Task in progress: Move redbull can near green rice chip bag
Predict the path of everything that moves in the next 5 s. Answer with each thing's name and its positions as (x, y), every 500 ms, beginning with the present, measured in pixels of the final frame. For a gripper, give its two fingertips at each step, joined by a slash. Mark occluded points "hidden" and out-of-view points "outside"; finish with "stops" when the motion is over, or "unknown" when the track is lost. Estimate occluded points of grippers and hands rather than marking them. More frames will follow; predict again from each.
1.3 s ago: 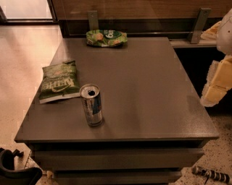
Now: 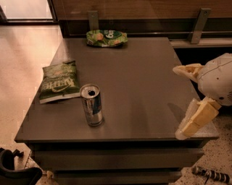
redbull can: (92, 105) (92, 105) (92, 105) (92, 105) (92, 105) (92, 105) (92, 105) (92, 103) (92, 101) (91, 102) (91, 100)
robot gripper: (178, 137)/(174, 70) (160, 135)/(159, 67) (142, 134)/(145, 65) (124, 131)/(130, 63) (103, 128)/(116, 62) (88, 126)/(103, 65) (87, 129)/(101, 74) (86, 115)/(95, 86) (85, 109)/(93, 89) (84, 110)/(92, 90) (84, 107)/(92, 88)

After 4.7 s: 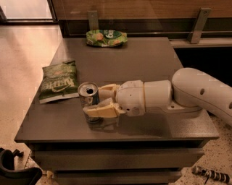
redbull can: (91, 103) (94, 94) (104, 77) (113, 53) (122, 40) (128, 35) (128, 35) (128, 35) (129, 35) (133, 36) (135, 37)
robot gripper: (84, 110)/(92, 90) (88, 101)/(95, 82) (98, 80)/(104, 66) (107, 56)/(113, 46) (116, 42)/(122, 34) (122, 37)/(128, 30) (122, 37)/(128, 30) (122, 36)/(128, 30) (123, 35)/(129, 30) (127, 37)/(133, 32) (129, 37)/(135, 33)

